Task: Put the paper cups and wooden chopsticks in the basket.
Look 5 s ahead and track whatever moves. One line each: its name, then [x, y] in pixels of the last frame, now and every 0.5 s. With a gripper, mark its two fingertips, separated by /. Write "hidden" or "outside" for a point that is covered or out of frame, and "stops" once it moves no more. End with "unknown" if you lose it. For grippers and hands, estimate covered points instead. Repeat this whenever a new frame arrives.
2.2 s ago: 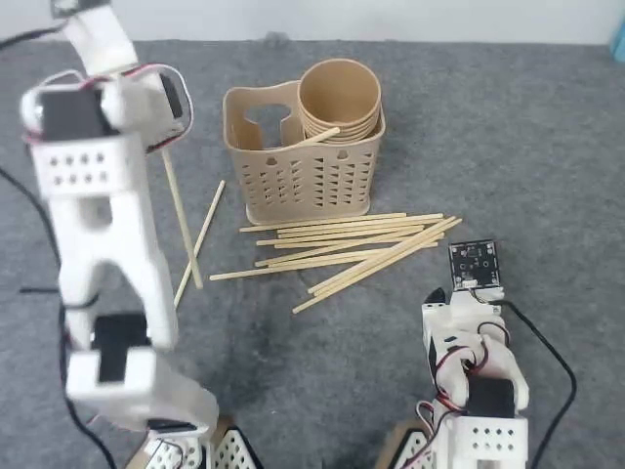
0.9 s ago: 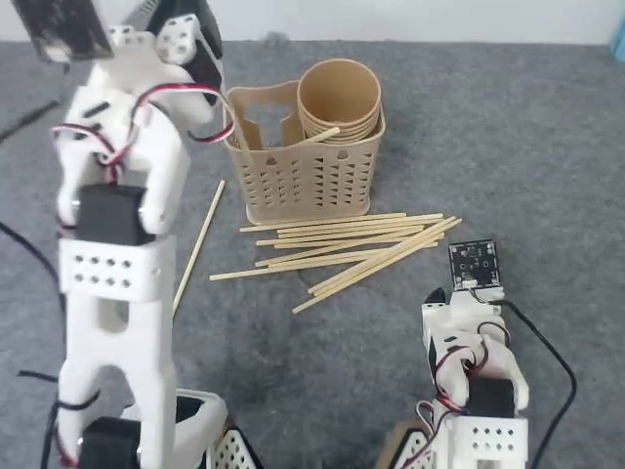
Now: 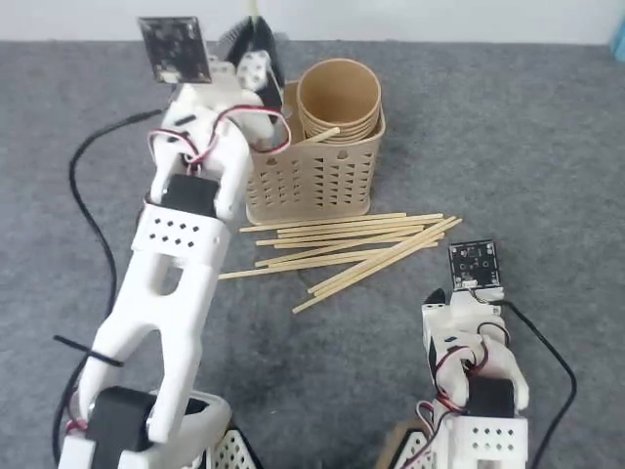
wooden chopstick: [264, 88] [286, 115] stops
wooden chopstick: hidden hidden [194, 255] [200, 258] [205, 262] [210, 265] [193, 283] [174, 267] [163, 254] stops
left gripper: [248, 18]/[259, 17] [232, 55]/[298, 52] [151, 184]/[194, 168] [170, 199]/[201, 188] [188, 214]/[208, 208] [206, 229]/[215, 229] [184, 240]/[193, 239] [161, 235]/[169, 233] [142, 224]/[149, 220] [138, 221]/[145, 217] [138, 221]/[145, 217]
right gripper: [434, 293]/[440, 289] [434, 293]/[440, 289] [434, 293]/[440, 289] [433, 294]/[440, 291] [433, 296]/[440, 292] [433, 297]/[440, 293] [445, 298]/[454, 294] [427, 304]/[466, 282] [359, 313]/[391, 277] [326, 320]/[347, 276] [320, 330]/[339, 288]

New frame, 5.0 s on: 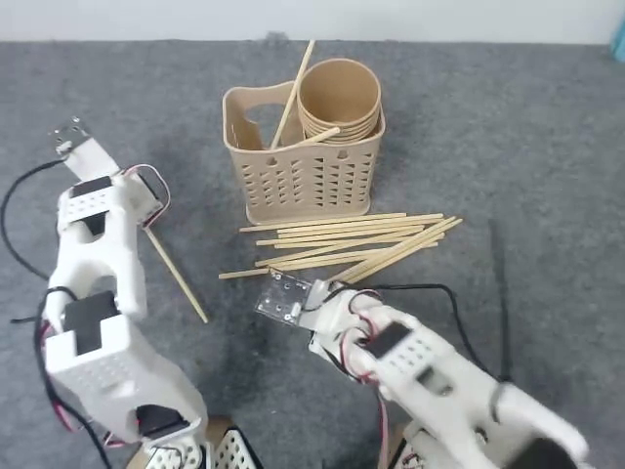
wooden chopstick: [382, 254] [376, 253] [382, 256] [379, 317] hidden [311, 207] [305, 163] [298, 108] [290, 53] [289, 77] [287, 101]
wooden chopstick: [369, 273] [367, 268] [370, 273] [405, 300] [414, 307] stops
wooden chopstick: [389, 258] [386, 253] [389, 259] [390, 295] [391, 302] stops
right gripper: [320, 330]/[339, 288] [318, 313]/[338, 271] [316, 296]/[327, 278] [325, 297]/[330, 288] [321, 268]/[328, 262] [324, 177]/[333, 174] [318, 112]/[328, 110] [309, 56]/[319, 55] [300, 0]/[311, 0] [318, 19]/[331, 17] [335, 38]/[352, 34]

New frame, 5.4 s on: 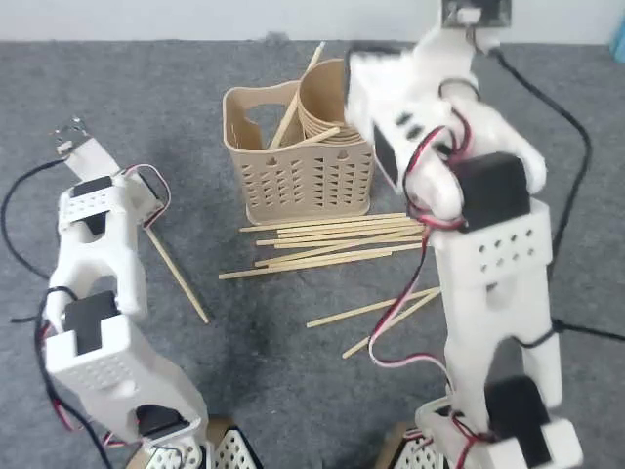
wooden chopstick: [414, 308] [414, 308] [414, 308] [414, 308] [415, 309] [417, 324] hidden [418, 250] [424, 207] [397, 111] [358, 86]
right gripper: [350, 53]/[369, 47] [373, 227]/[390, 217] [385, 312]/[402, 298] [377, 338]/[393, 314] [371, 351]/[381, 325] [372, 352]/[376, 335] [382, 322]/[387, 315] [403, 247]/[413, 243] [433, 184]/[447, 181] [419, 90]/[436, 88] [384, 62]/[407, 59]

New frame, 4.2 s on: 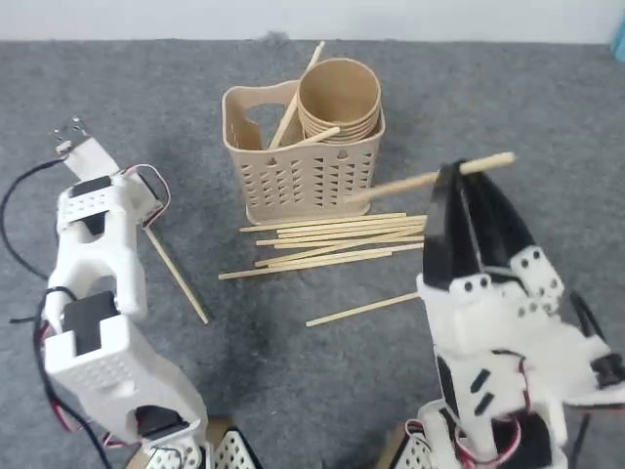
wooden chopstick: [161, 252] [161, 252] [161, 252] [161, 252] [161, 252] [158, 252] [143, 210] [116, 105] [191, 14] [237, 81] [263, 110]
wooden chopstick: [428, 179] [376, 65] [346, 100] [316, 135] [304, 149] stops
left gripper: [138, 221]/[145, 217] [138, 221]/[145, 217] [138, 221]/[145, 217] [138, 221]/[145, 217] [138, 221]/[145, 217] [134, 220]/[141, 217] [110, 164]/[119, 160] [64, 25]/[76, 21] [153, 0]/[165, 0] [198, 0]/[210, 0] [178, 10]/[246, 7]
right gripper: [446, 167]/[462, 163] [400, 39]/[419, 38] [372, 77]/[399, 73] [344, 115]/[380, 108] [347, 202]/[370, 196] [366, 273]/[374, 270] [375, 272]/[382, 269] stops

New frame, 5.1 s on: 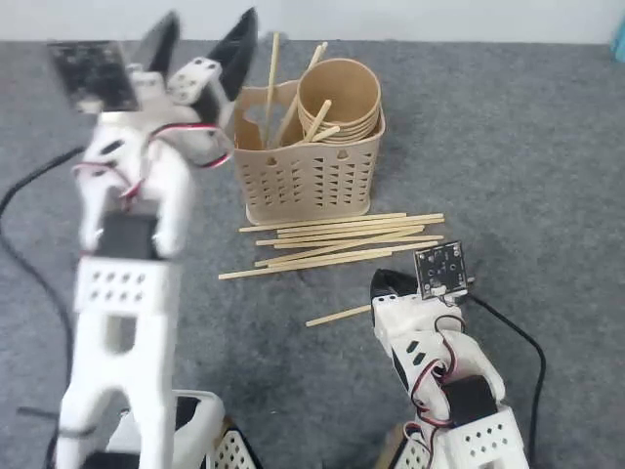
wooden chopstick: [391, 302] [391, 302] [391, 302] [391, 302] [391, 302] [391, 302] [391, 302] hidden [350, 299] [326, 236] [334, 129]
left gripper: [174, 12]/[253, 9] [184, 95]/[234, 91] [193, 179]/[215, 174] [185, 213]/[194, 208] [181, 212]/[189, 207] [181, 210]/[189, 205] stops
right gripper: [374, 274]/[381, 270] [375, 287]/[385, 283] [376, 300]/[390, 297] [367, 319]/[383, 306] [344, 338]/[360, 310] [331, 327]/[343, 303] [329, 314]/[334, 306] [325, 290]/[332, 284] [321, 243]/[332, 239] [330, 181]/[345, 179] [360, 84]/[379, 84]

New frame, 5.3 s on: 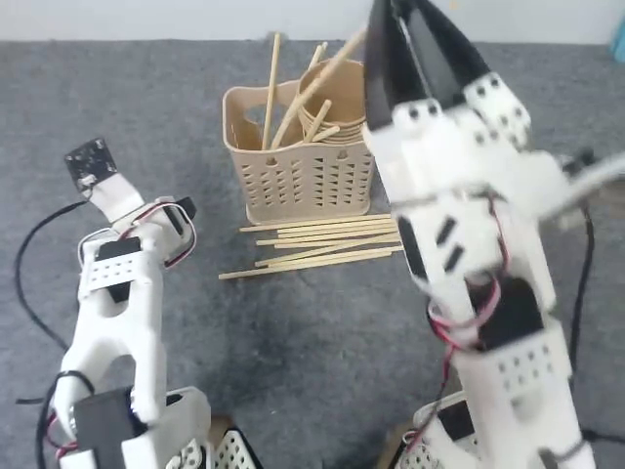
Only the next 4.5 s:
wooden chopstick: [350, 47] [299, 90] [298, 120] [298, 145] stops
left gripper: [180, 205]/[188, 200] [180, 205]/[188, 200] [180, 205]/[188, 200] [180, 206]/[189, 201] [182, 210]/[191, 206] [218, 225]/[231, 230] [262, 242]/[281, 259] [307, 259]/[330, 287] [303, 250]/[318, 276] [308, 258]/[315, 269]
right gripper: [384, 0]/[400, 0] [318, 0]/[331, 1] [306, 34]/[331, 30] [311, 96]/[341, 89] [381, 268]/[397, 264] [401, 302]/[413, 298] [409, 301]/[419, 298] [417, 301]/[425, 297] stops

